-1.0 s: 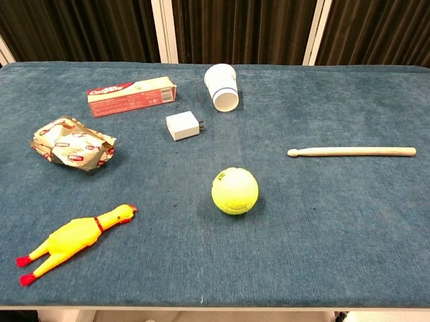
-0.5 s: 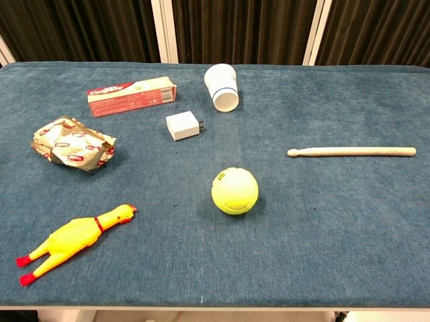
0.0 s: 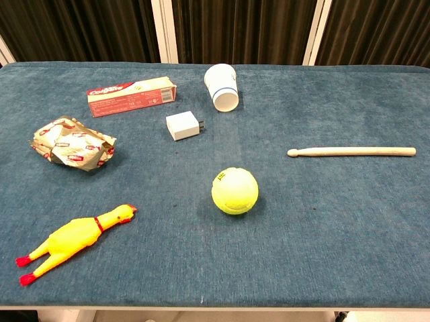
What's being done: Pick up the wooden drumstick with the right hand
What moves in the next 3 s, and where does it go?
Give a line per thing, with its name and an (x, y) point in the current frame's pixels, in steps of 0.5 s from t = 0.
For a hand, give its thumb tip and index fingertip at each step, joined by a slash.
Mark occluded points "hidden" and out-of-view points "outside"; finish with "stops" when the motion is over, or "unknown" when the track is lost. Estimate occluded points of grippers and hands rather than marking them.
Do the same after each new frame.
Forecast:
wooden drumstick: (352, 152) (352, 152) (352, 152) (352, 152) (352, 152) (343, 142) (300, 74)
right robot hand: outside outside (405, 144)/(385, 114) (378, 152)/(366, 134) (363, 155)/(357, 144) (351, 148)/(348, 138) (315, 82)/(311, 68)

